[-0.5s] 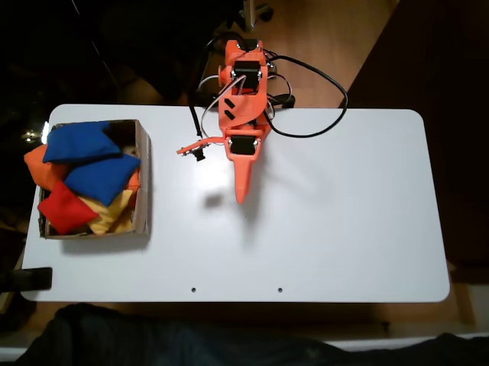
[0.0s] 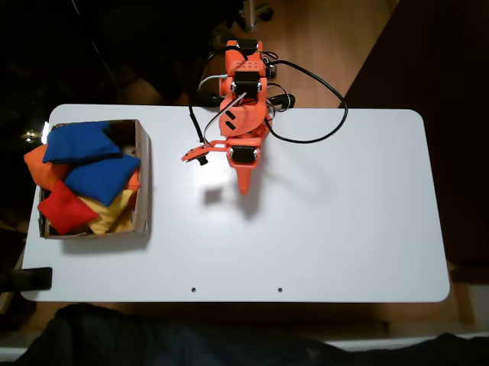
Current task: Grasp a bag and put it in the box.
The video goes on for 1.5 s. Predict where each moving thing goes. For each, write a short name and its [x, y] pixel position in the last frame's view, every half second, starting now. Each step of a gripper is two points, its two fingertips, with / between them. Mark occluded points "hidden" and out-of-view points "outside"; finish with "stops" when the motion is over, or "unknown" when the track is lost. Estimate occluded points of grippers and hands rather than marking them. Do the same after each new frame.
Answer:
gripper: [245, 195]/[245, 195] [245, 186]/[245, 186] stops

